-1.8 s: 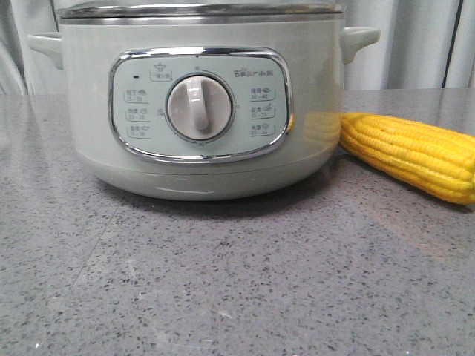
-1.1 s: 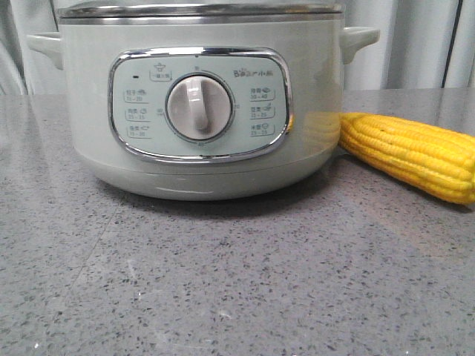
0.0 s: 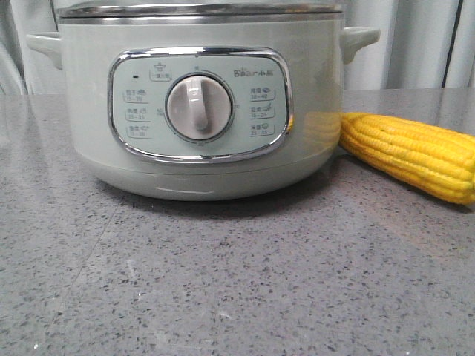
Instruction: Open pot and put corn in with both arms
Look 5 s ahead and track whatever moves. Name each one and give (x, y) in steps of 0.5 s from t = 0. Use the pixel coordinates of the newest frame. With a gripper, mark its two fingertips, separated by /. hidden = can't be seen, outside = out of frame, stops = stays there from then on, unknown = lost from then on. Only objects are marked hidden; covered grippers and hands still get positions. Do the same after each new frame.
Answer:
right gripper: outside outside outside outside outside outside outside outside outside (435, 115)/(473, 102) (426, 158)/(470, 141)

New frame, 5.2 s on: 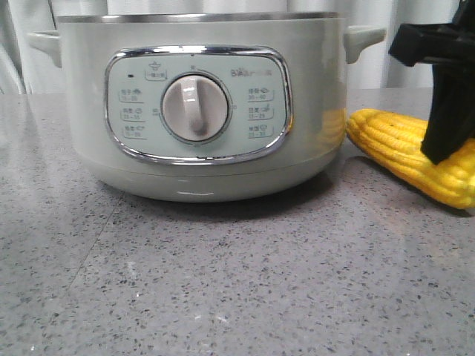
glass pot lid: hidden hidden hidden (9, 90) (14, 123) (21, 155) (25, 166) (28, 172) stops
yellow corn cob: (419, 155) hidden hidden (285, 2) hidden hidden hidden hidden hidden hidden hidden

